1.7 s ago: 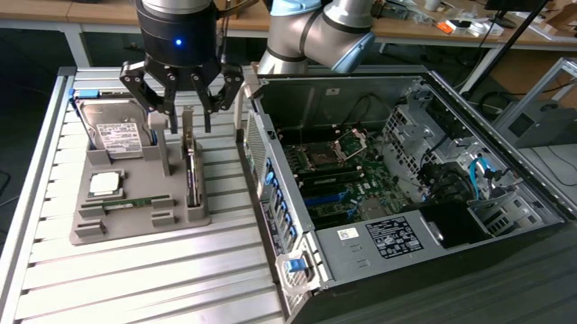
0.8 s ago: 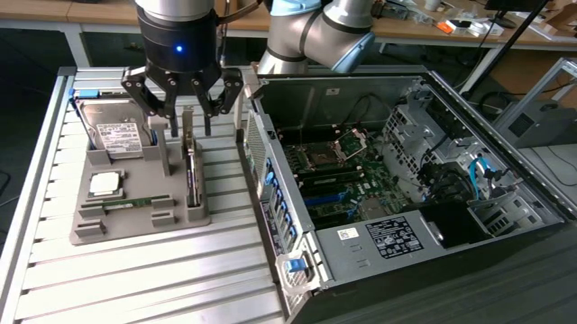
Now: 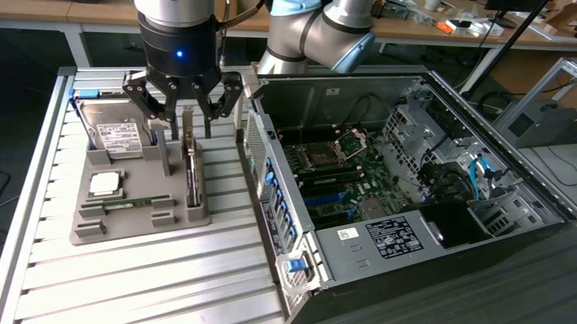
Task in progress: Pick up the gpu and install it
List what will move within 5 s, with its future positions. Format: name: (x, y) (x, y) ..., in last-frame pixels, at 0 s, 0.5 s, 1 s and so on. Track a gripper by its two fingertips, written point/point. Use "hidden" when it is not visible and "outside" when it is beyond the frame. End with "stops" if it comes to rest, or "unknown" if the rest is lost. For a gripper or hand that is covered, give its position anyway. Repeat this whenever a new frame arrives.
gripper: (206, 134)/(177, 134) (206, 135)/(177, 136) (206, 136)/(177, 138) (206, 138)/(177, 139) (206, 140)/(178, 141) (206, 141)/(178, 143) (206, 143)/(178, 145) (206, 145)/(178, 146) (206, 147)/(178, 148) stops

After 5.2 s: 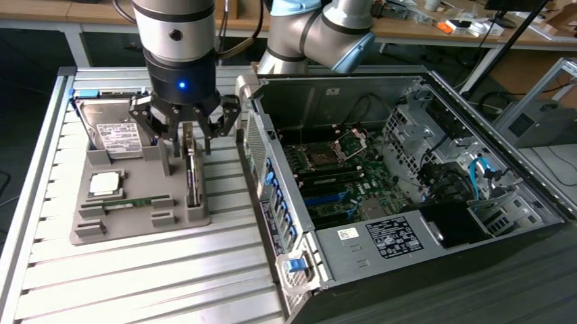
gripper: (206, 150)/(178, 152) (206, 151)/(178, 153) (206, 152)/(179, 153) (206, 153)/(179, 154) (206, 154)/(179, 155) (205, 154)/(179, 156) (205, 156)/(178, 158) (205, 159)/(179, 161) (205, 161)/(179, 163) stops

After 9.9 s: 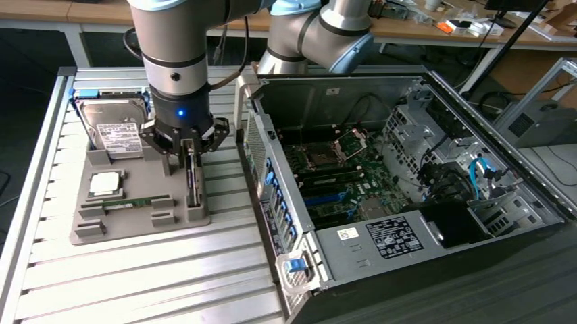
gripper: (198, 163)/(181, 164) (194, 163)/(184, 164) (194, 163)/(184, 164) (194, 163)/(184, 164) (194, 163)/(184, 163) (194, 160)/(184, 161) (194, 158)/(184, 158) (194, 156)/(184, 157) (194, 155)/(184, 155) stops

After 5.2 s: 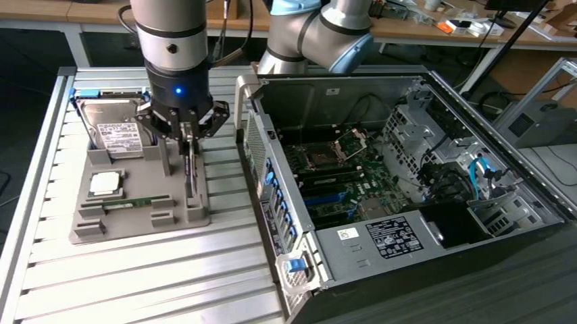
graphics card with metal bracket: (189, 156) (189, 154) (189, 153) (189, 151) (189, 150) (188, 148) (188, 147) (188, 145) stops
gripper: (194, 150)/(183, 150) (193, 148)/(183, 148) (193, 146)/(183, 146) (193, 144)/(182, 145) (193, 142)/(182, 143) (193, 140)/(182, 141) (193, 138)/(182, 139) (193, 136)/(182, 137) (193, 134)/(181, 135) stops

